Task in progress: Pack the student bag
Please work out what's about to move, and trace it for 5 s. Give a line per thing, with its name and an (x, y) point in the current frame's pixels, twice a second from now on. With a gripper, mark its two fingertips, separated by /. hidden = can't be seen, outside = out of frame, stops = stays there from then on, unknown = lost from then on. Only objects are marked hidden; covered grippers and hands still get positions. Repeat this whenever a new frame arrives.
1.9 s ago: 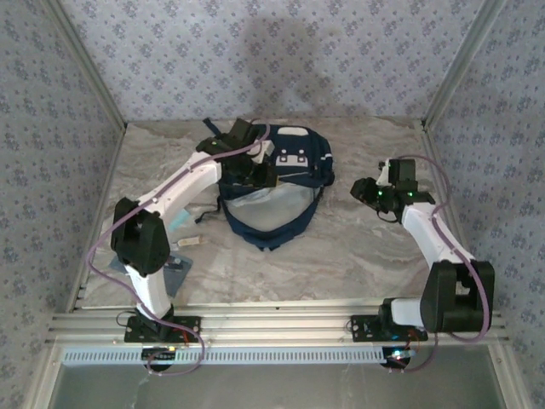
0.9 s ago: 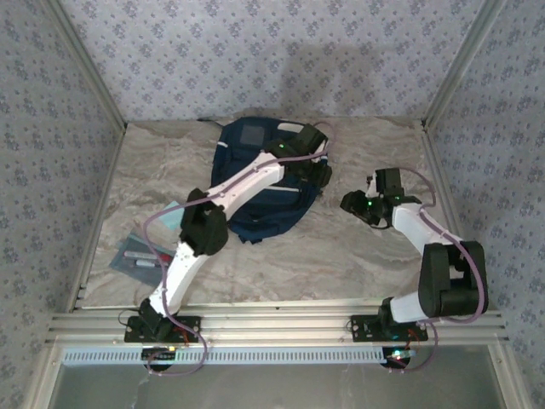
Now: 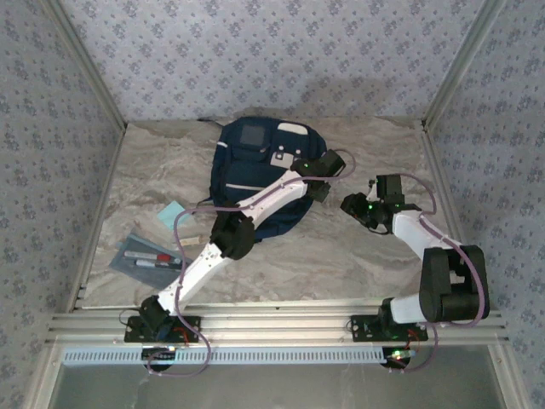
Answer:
navy blue backpack: (266, 176) (266, 176) (275, 179) (284, 181) (286, 181) (287, 181) (287, 181) (288, 181) (288, 181) stops
left gripper: (324, 192)/(316, 197) (322, 185)/(313, 190) (328, 182)/(322, 187) (333, 179)/(330, 183) (335, 177)/(332, 181) (336, 174)/(332, 179) (336, 173)/(332, 178) (336, 173)/(332, 177) (336, 172)/(332, 176) (338, 169)/(334, 174) (337, 166)/(334, 170)
right gripper: (345, 200)/(341, 208) (342, 198)/(339, 205) (340, 192)/(339, 205) (338, 185)/(338, 204) (335, 184)/(333, 201) (335, 181)/(332, 199) (336, 182)/(333, 196) (336, 183)/(333, 193) (335, 186)/(333, 192) (330, 195)/(328, 201) (317, 204)/(315, 210)

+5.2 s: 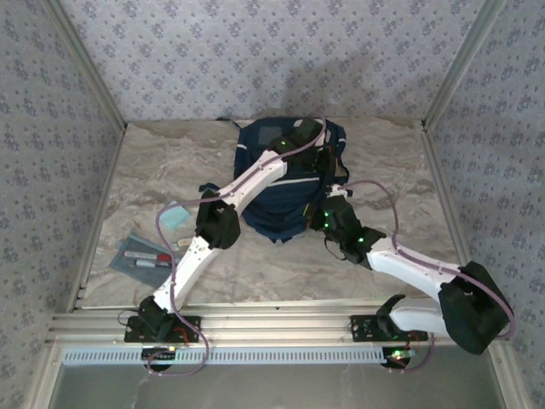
navy blue backpack: (288, 175) (280, 168) (280, 165) (282, 166) (283, 167) (283, 166) (282, 166) stops
left gripper: (336, 164)/(332, 168) (327, 160)/(324, 164) (325, 158)/(322, 163) (320, 170)/(317, 179) (315, 182)/(312, 195) (306, 195)/(303, 209) (294, 209)/(293, 221) (290, 214)/(288, 225) (288, 217)/(285, 227) (286, 216)/(282, 226) (284, 213)/(281, 222)
right gripper: (307, 209)/(305, 215) (274, 211)/(273, 218) (268, 212)/(267, 224) (290, 209)/(288, 220) (312, 205)/(308, 216) (318, 200)/(314, 209) (313, 195)/(311, 200) (312, 193)/(309, 199) stops

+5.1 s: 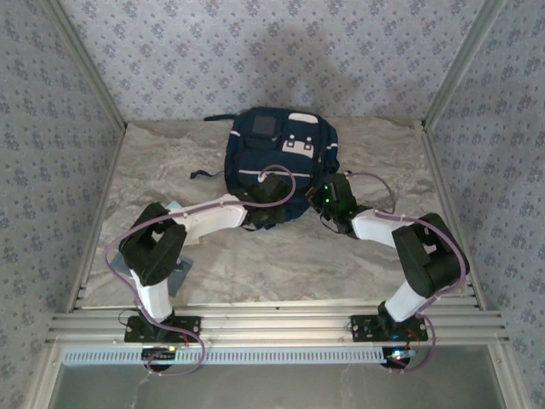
navy blue backpack: (279, 164) (281, 164) (283, 165) (287, 165) (284, 167) (286, 166) (290, 166) (294, 166) (298, 167) (307, 164) (314, 163)
left gripper: (284, 212)/(280, 222) (277, 209)/(274, 217) (262, 205)/(260, 212) (277, 207)/(275, 214) (282, 209)/(280, 215) (289, 209)/(286, 215) (296, 210)/(293, 216) (298, 210)/(295, 216) (286, 206)/(283, 212) (309, 203)/(307, 209) (325, 199)/(322, 205)
right gripper: (310, 192)/(307, 197) (313, 194)/(310, 199) (317, 192)/(314, 197) (327, 185)/(325, 191) (321, 179)/(320, 187) (322, 184)/(320, 192) (325, 192)/(323, 199) (330, 198)/(328, 205) (339, 196)/(336, 203) (337, 193)/(334, 200) (337, 191)/(334, 198)

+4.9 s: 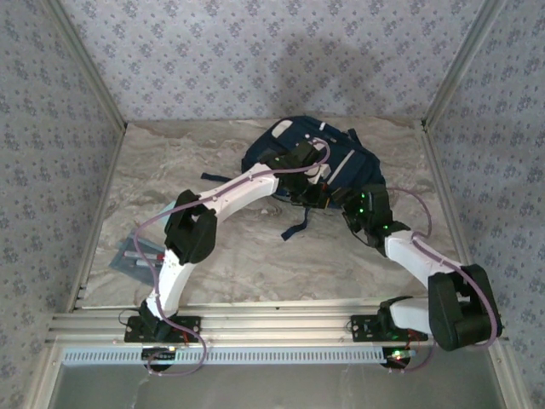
navy blue backpack: (313, 163) (319, 165) (324, 167) (328, 169) (327, 171) (322, 173) (304, 173) (290, 170) (290, 170) (280, 175) (280, 175)
left gripper: (328, 200)/(325, 206) (314, 195)/(311, 202) (299, 190)/(297, 197) (288, 184)/(286, 192) (291, 177)/(291, 186) (289, 165)/(291, 175) (270, 140)/(272, 149) (270, 148)/(271, 158) (302, 164)/(300, 176) (305, 172)/(301, 181) (298, 180)/(294, 188)
right gripper: (336, 191)/(333, 198) (339, 193)/(336, 200) (342, 195)/(339, 202) (347, 196)/(344, 203) (357, 192)/(354, 200) (354, 193)/(352, 202) (297, 212)/(296, 222) (296, 175)/(295, 185) (332, 187)/(330, 196) (312, 196)/(310, 205) (323, 171)/(321, 179)

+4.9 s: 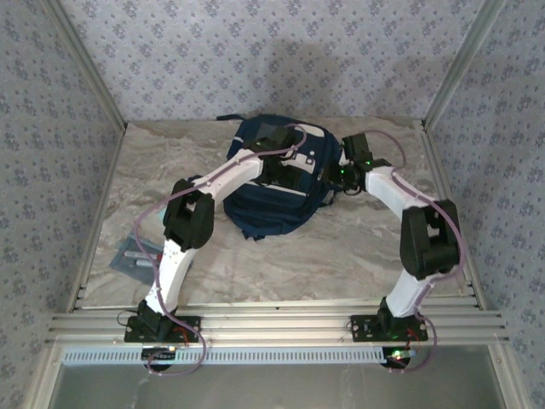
navy blue backpack: (280, 175) (280, 175) (281, 175) (282, 173) (285, 171) (288, 169) stops
left gripper: (299, 179)/(295, 187) (294, 182)/(290, 190) (293, 182)/(290, 190) (292, 175)/(288, 183) (292, 172)/(288, 180) (292, 169)/(289, 177) (293, 167)/(290, 175) (304, 177)/(300, 185) (316, 187)/(310, 196) (321, 194)/(314, 202) (315, 196)/(309, 203)
right gripper: (324, 171)/(322, 180) (320, 168)/(319, 176) (317, 165)/(316, 172) (318, 171)/(317, 178) (317, 176)/(315, 184) (314, 181)/(313, 189) (312, 185)/(310, 194) (321, 182)/(319, 192) (330, 180)/(329, 189) (335, 178)/(334, 187) (335, 179)/(333, 187)

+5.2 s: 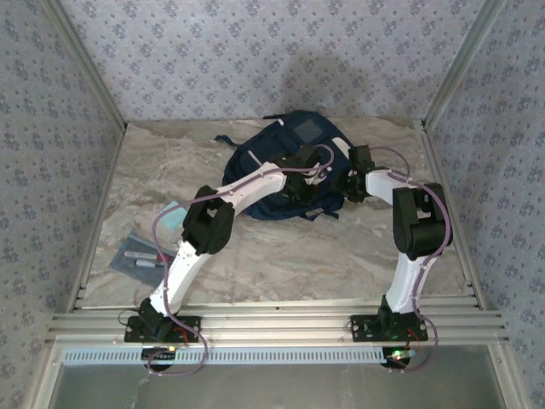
left gripper: (313, 197)/(307, 203) (285, 200)/(279, 206) (271, 202)/(266, 209) (284, 202)/(280, 210) (297, 200)/(293, 207) (298, 200)/(294, 207) (298, 200)/(295, 207) (299, 200)/(296, 207) stops
right gripper: (335, 180)/(333, 187) (335, 179)/(333, 186) (333, 175)/(332, 182) (323, 177)/(322, 184) (311, 189)/(309, 196) (310, 192)/(308, 200) (309, 196)/(307, 203) stops

